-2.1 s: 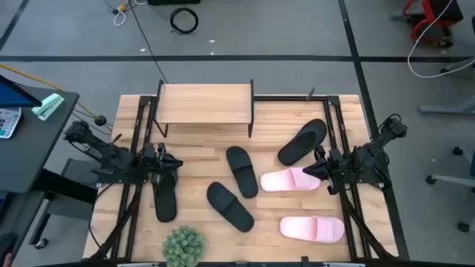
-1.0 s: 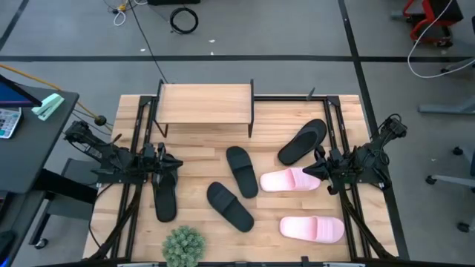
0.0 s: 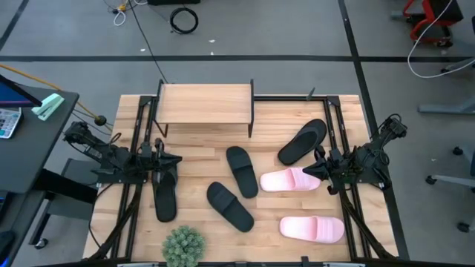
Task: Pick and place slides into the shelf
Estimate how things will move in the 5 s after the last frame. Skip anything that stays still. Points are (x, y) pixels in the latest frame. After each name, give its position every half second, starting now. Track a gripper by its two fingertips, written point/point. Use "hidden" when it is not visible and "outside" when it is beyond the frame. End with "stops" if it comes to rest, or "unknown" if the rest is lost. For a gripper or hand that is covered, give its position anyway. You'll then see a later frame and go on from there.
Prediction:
robot's left gripper: (182, 157)/(182, 159) (177, 152)/(177, 154) (184, 156)/(185, 164) (193, 162)/(193, 169) (197, 167)/(198, 172) (197, 167)/(198, 172) (197, 168)/(198, 172) (197, 168)/(198, 172) (197, 168)/(197, 172) (197, 169)/(197, 172) (198, 163)/(199, 165)
robot's right gripper: (303, 171)/(303, 170) (303, 171)/(303, 170) (307, 150)/(307, 149) (310, 152)/(310, 152) (284, 170)/(284, 169) (272, 174)/(272, 173) (252, 190)/(252, 189) (243, 182)/(243, 181) (239, 168)/(239, 168) (244, 174)/(244, 169) (239, 167)/(239, 157)

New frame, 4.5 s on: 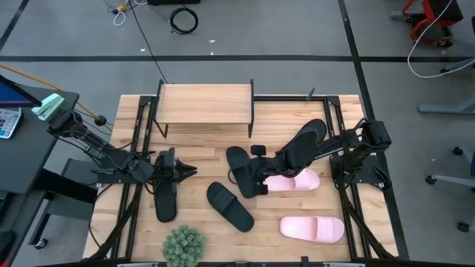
black slide sandal: (242, 172) (237, 171) (233, 169) (228, 168) (234, 128) (240, 97) (241, 97) stops
robot's left gripper: (197, 169)/(197, 172) (198, 163)/(199, 165) (199, 156)/(199, 158) (198, 160)/(199, 162) stops
robot's right gripper: (244, 174)/(244, 169) (239, 167)/(239, 157) (237, 158)/(237, 155) (228, 152)/(228, 152) (243, 93)/(243, 93) (246, 86)/(247, 86) (246, 87)/(248, 85) (244, 90)/(249, 84) (238, 98)/(243, 92) (230, 162)/(231, 154) (230, 205)/(228, 198)

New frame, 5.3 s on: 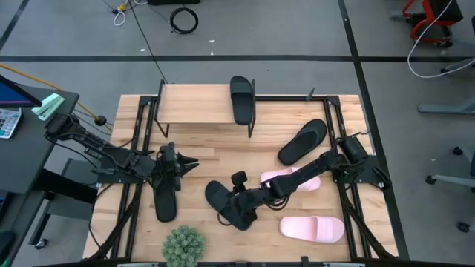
black slide sandal: (228, 205) (227, 203) (223, 181) (221, 127) (223, 93) (219, 96) stops
robot's left gripper: (198, 160)/(199, 164) (198, 160)/(199, 164) (198, 161)/(199, 164) (198, 160)/(199, 163) (198, 163)/(199, 165) (198, 166)/(198, 167) (197, 170)/(197, 170) (197, 169)/(197, 170) (197, 171)/(197, 172) stops
robot's right gripper: (228, 204)/(226, 196) (221, 196)/(219, 189) (216, 176)/(216, 175) (226, 93)/(226, 93) (222, 75)/(223, 74) (221, 80)/(221, 80) (219, 85)/(220, 84) (221, 87)/(225, 81) (220, 92)/(225, 86) (221, 89)/(226, 84) (225, 94)/(230, 89)

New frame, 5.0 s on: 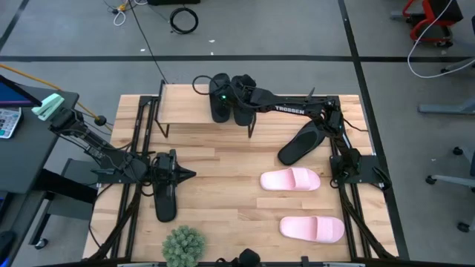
pink slide sandal: (312, 229) (312, 229) (312, 229) (312, 229) (312, 229) (312, 229) (312, 229) (314, 230) (316, 229) (296, 230) (256, 200)
robot's left gripper: (196, 174)/(196, 174) (196, 174)/(196, 174) (196, 173)/(196, 174) (198, 161)/(198, 162) (199, 153)/(199, 154) stops
robot's right gripper: (225, 94)/(230, 89) (226, 99)/(230, 93) (258, 179)/(262, 174) (293, 216)/(297, 213) (321, 238)/(327, 237) (313, 234)/(318, 233) (318, 230)/(323, 229) (319, 229)/(324, 229) (323, 227)/(328, 226) (313, 226)/(313, 225) (253, 190)/(254, 189)

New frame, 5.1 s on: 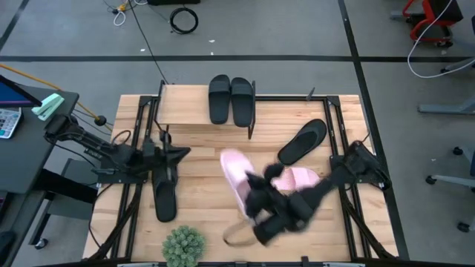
pink slide sandal: (244, 186) (212, 113) (196, 94) (190, 97) (196, 97) (197, 97) (197, 103) stops
robot's left gripper: (190, 148)/(190, 149) (188, 150)/(188, 151) (189, 151)/(189, 152) (186, 147)/(186, 148) (185, 151)/(185, 151) (185, 151)/(185, 152) (185, 151)/(185, 153) (187, 153)/(187, 154) (193, 169)/(193, 170) (229, 160)/(229, 161) (259, 166)/(257, 171)
robot's right gripper: (245, 170)/(245, 169) (212, 98)/(212, 97) (199, 83)/(200, 83) (193, 84)/(194, 84) (198, 84)/(199, 82) (196, 87)/(198, 81) (195, 92)/(198, 85) (208, 109)/(210, 102) (259, 172)/(263, 166) (289, 200)/(292, 199) (315, 198)/(315, 198)

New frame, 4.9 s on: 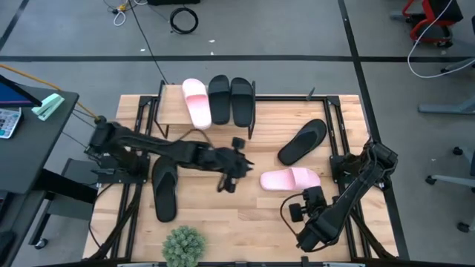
pink slide sandal: (290, 179) (290, 179) (290, 179) (290, 179) (290, 179) (291, 179) (288, 174) (271, 174) (246, 166) (216, 166) (201, 136)
robot's left gripper: (254, 164)/(253, 169) (261, 174)/(258, 180) (257, 184)/(252, 190) (264, 180)/(258, 187) (266, 180)/(261, 186) (266, 181)/(262, 187) (264, 186)/(264, 186) (254, 189)/(253, 190) (231, 184)/(231, 185) (200, 190)/(200, 191) (181, 149)/(182, 150)
robot's right gripper: (312, 201)/(313, 201) (320, 194)/(320, 194) (317, 191)/(317, 191) (317, 191)/(317, 190) (316, 192)/(316, 192) (315, 192)/(316, 192) (315, 192)/(316, 192) (315, 193)/(316, 192) (314, 194)/(315, 194) stops

